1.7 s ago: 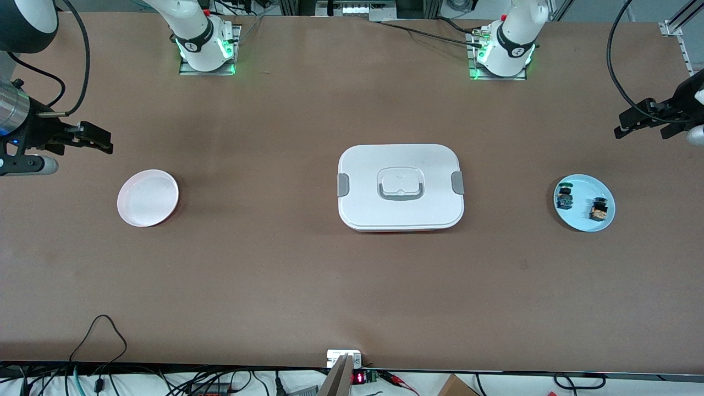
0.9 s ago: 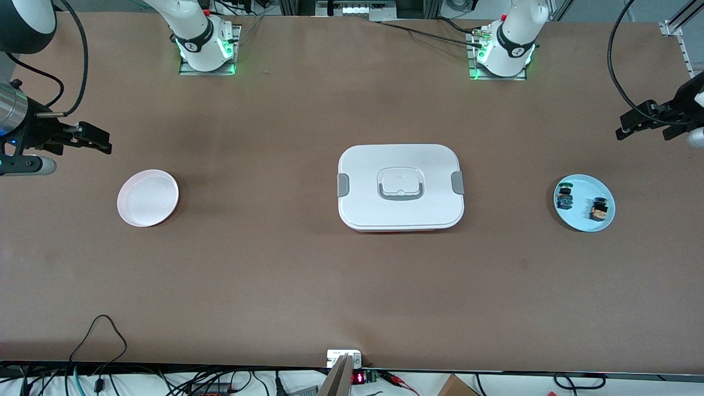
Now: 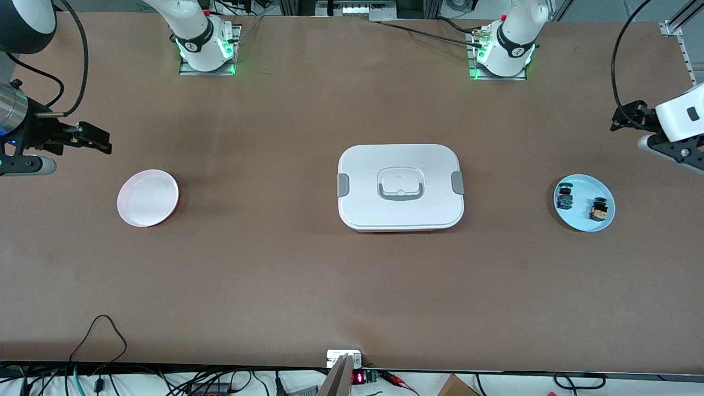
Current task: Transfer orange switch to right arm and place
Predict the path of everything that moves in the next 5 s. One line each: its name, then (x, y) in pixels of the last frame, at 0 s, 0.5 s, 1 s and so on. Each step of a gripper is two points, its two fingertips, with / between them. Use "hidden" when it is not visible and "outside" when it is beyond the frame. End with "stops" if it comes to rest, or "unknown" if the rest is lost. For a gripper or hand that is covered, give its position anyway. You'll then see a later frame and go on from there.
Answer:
orange switch: (598, 209) (598, 209) (598, 209) (598, 209) (598, 209) (598, 209) (598, 209) (598, 209) (599, 210) (587, 199) (559, 172)
robot's left gripper: (613, 127)/(653, 143) (624, 148)/(642, 180) (616, 181)/(619, 213) (610, 185)/(608, 213) (599, 193)/(598, 219) (600, 197)/(599, 223) (600, 199)/(598, 226) (598, 201)/(597, 227) (598, 207)/(595, 226) (597, 193)/(595, 214) (562, 158)/(554, 182)

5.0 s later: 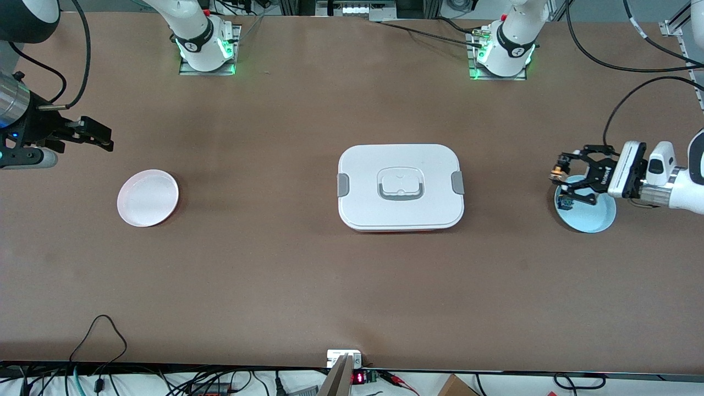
orange switch: (559, 172) (507, 151) (464, 132) (437, 118) (410, 103) (405, 100) stops
robot's left gripper: (561, 157)/(553, 181) (508, 135)/(497, 161) (458, 106)/(446, 135) (409, 82)/(402, 113) stops
robot's right gripper: (65, 148)/(109, 147) (66, 149)/(110, 147) (71, 148)/(114, 146) (100, 142)/(137, 137) (155, 122)/(180, 110) (195, 108)/(211, 91) (256, 122)/(263, 109) (313, 130)/(319, 120) (363, 121)/(372, 112) (382, 108)/(386, 96) (380, 118)/(384, 101)

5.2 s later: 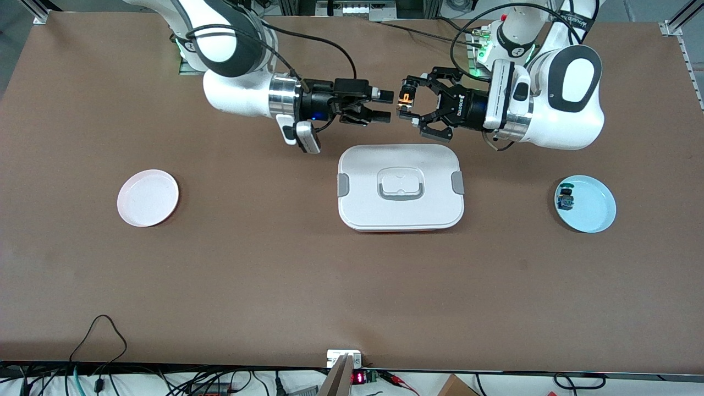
robot's left gripper: (406, 81)/(400, 113) (406, 81)/(400, 113) (406, 81)/(400, 113) (406, 81)/(400, 113) (406, 81)/(400, 113) (406, 82)/(400, 113) (406, 82)/(400, 113) (406, 82)/(400, 113) (407, 82)/(401, 113) (418, 78)/(410, 121) (474, 82)/(466, 125)
robot's right gripper: (390, 117)/(393, 98) (390, 124)/(395, 103) (394, 120)/(400, 98) (396, 119)/(401, 97) (399, 116)/(405, 96) (404, 112)/(410, 93) (406, 111)/(411, 94) (410, 108)/(413, 97) stops

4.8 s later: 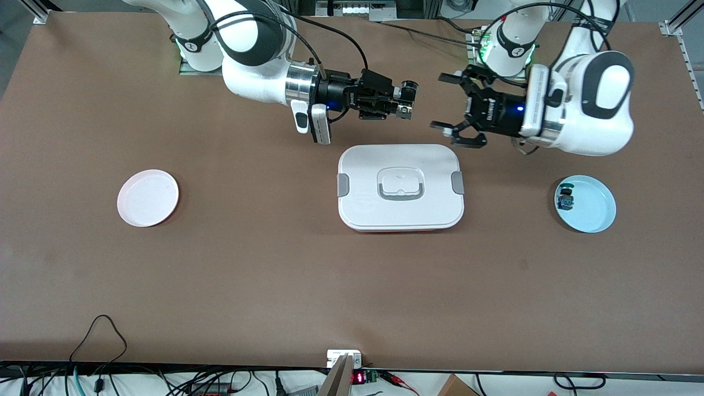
orange switch: (406, 100) (399, 107) (393, 106) (388, 105) (383, 103) (375, 99) (355, 99) (325, 101) (291, 105) (258, 106) (217, 113)
robot's left gripper: (441, 78)/(433, 122) (521, 88)/(516, 131) (575, 87)/(568, 133) (579, 94)/(575, 139) (566, 113)/(571, 155) (558, 121)/(587, 151) (579, 159)/(613, 190) (593, 162)/(635, 191) (601, 155)/(649, 159) (615, 153)/(661, 150) (598, 162)/(643, 160)
robot's right gripper: (410, 109)/(413, 99) (402, 117)/(405, 107) (391, 123)/(394, 113) (386, 119)/(389, 108) (386, 113)/(389, 101) (380, 108)/(382, 94) (363, 107)/(364, 93) (338, 110)/(338, 98) (299, 114)/(298, 102) (265, 114)/(265, 102) (220, 117)/(221, 105)

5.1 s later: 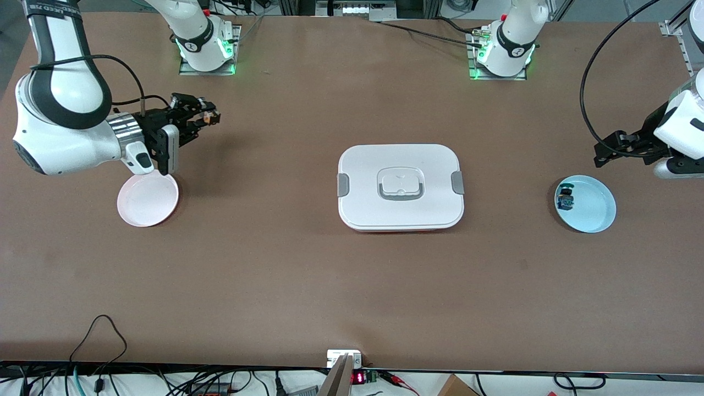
orange switch: (209, 114) (175, 126) (150, 154) (143, 175) (145, 188) (149, 193) stops
robot's right gripper: (212, 118)/(214, 106) (174, 130)/(176, 117) (143, 161)/(148, 147) (136, 185)/(139, 172) (141, 197)/(143, 185) (147, 201)/(149, 189) (142, 205)/(147, 184) (126, 204)/(133, 175) (111, 195)/(127, 166) (108, 168)/(136, 146) (116, 143)/(153, 131)

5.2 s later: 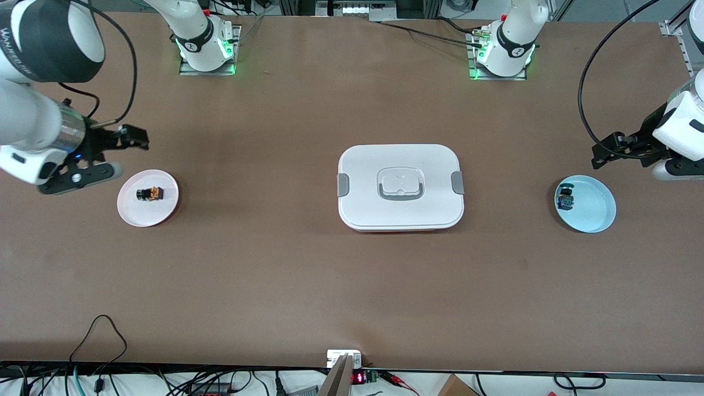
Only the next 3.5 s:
robot's right gripper: (103, 158)/(143, 148) (78, 166)/(121, 163) (65, 155)/(108, 155) (63, 147)/(106, 146) stops

